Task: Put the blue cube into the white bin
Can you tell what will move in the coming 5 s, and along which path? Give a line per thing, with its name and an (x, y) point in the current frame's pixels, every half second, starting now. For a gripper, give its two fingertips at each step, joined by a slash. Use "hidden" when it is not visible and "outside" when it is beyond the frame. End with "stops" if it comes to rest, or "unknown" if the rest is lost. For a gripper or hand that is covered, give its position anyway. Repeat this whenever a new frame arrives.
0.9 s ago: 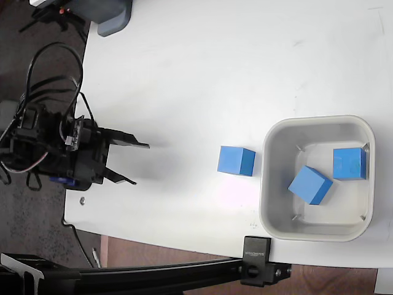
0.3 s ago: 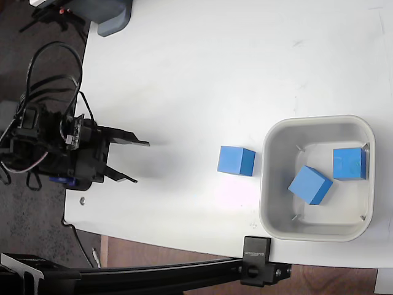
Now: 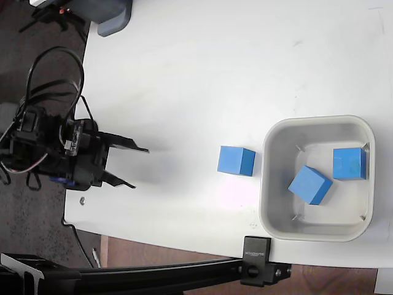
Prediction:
blue cube: (236, 161) (236, 161) (236, 161) (236, 161) (236, 161) (236, 161) (236, 161) (237, 160) (226, 152) (249, 155) (282, 159)
black robot gripper: (148, 151)/(135, 187) (169, 150)/(153, 191) (216, 140)/(200, 183) (230, 131)/(219, 175) (238, 135)/(228, 178) (242, 141)/(232, 184) (244, 143)/(237, 179) (244, 144)/(239, 176) (233, 135)/(228, 170) (256, 135)/(252, 174) (269, 138)/(263, 183)

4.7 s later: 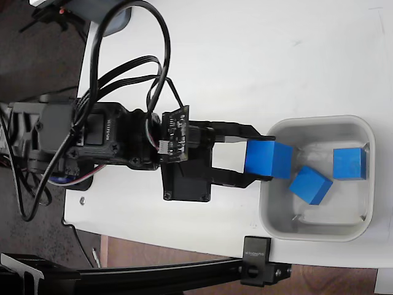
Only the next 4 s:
blue cube: (268, 159) (290, 159) (313, 160) stops
blue cube: (311, 185) (314, 195) (317, 205) stops
black robot gripper: (275, 138)/(271, 179) (264, 138)/(257, 186) (254, 138)/(243, 192) (164, 135)/(154, 178) (149, 139)/(137, 178) stops

